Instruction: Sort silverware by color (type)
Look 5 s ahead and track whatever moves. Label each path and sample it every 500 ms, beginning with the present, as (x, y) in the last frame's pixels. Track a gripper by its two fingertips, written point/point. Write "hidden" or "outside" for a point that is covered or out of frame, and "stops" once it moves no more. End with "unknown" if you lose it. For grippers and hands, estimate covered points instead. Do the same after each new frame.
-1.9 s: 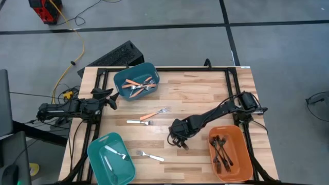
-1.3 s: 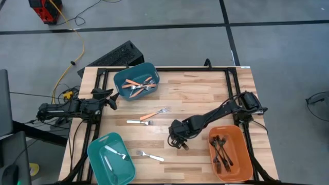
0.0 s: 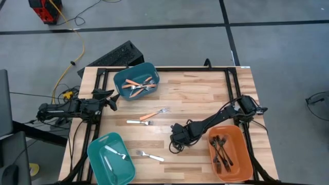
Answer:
black fork: (181, 137) (181, 136) (181, 131) (181, 120) (186, 107) (197, 101) (208, 101) (217, 113) (227, 129) (232, 143) (230, 147)
right gripper: (181, 136)/(179, 137) (181, 134)/(180, 136) (181, 130)/(180, 132) (182, 119)/(181, 121) (186, 106)/(185, 108) (197, 100)/(195, 102) (208, 100)/(206, 101) (217, 112)/(215, 113) (227, 127)/(225, 128) (232, 141)/(230, 142) (230, 145)/(228, 146)

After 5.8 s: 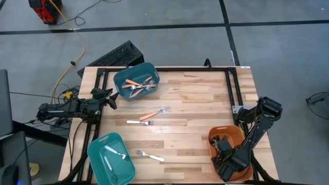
right gripper: (226, 151)/(224, 152) (227, 150)/(223, 153) (227, 149)/(222, 154) (228, 148)/(221, 154) (226, 147)/(219, 153) (219, 142)/(213, 149) (201, 128)/(197, 133) (178, 107)/(175, 113) (160, 97)/(159, 104) (156, 101)/(156, 108) (155, 106)/(156, 114)

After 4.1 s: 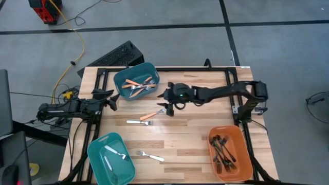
orange-handled fork: (155, 114) (155, 114) (155, 114) (155, 114) (155, 113) (155, 112) (154, 110) (149, 109) (146, 106) (144, 105) (142, 95)
right gripper: (157, 97)/(156, 104) (156, 102)/(156, 110) (154, 106)/(156, 114) (154, 107)/(155, 114) (156, 110)/(157, 115) (156, 110)/(157, 113) (156, 109)/(156, 112) (151, 107)/(152, 109) (148, 105)/(149, 107) (146, 103)/(147, 105) (145, 94)/(145, 96)

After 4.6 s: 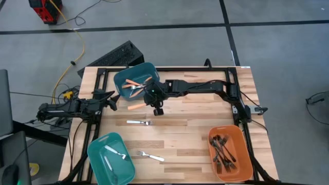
orange-handled fork: (144, 104) (141, 93) (139, 81) (137, 72) (138, 72) (139, 73) (138, 75) (136, 78) stops
right gripper: (146, 103)/(147, 105) (144, 92)/(144, 94) (143, 82)/(142, 84) (141, 73)/(140, 75) (142, 73)/(141, 75) (142, 73)/(141, 75) (141, 75)/(140, 77) (139, 78)/(138, 79) stops

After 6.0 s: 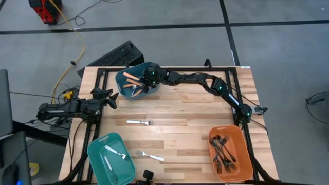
orange-handled fork: (137, 79) (137, 79) (138, 80) (139, 83) (139, 85) stops
right gripper: (140, 79)/(139, 80) (140, 79)/(139, 80) (140, 79)/(139, 81) (140, 78)/(138, 82) (140, 78)/(138, 82) (140, 78)/(138, 83) (138, 79)/(135, 85) (140, 81)/(139, 87) (150, 78)/(150, 85) (169, 80)/(169, 87) (191, 82)/(190, 89)

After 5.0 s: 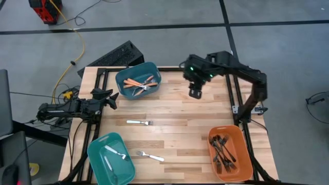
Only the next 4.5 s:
right gripper: (191, 82)/(190, 89) (193, 101)/(192, 108) (179, 111)/(178, 116) (167, 115)/(166, 121) (163, 117)/(161, 124) (162, 116)/(160, 124) (160, 113)/(159, 121) (156, 112)/(154, 120) (153, 113)/(152, 121) (151, 112)/(150, 120)

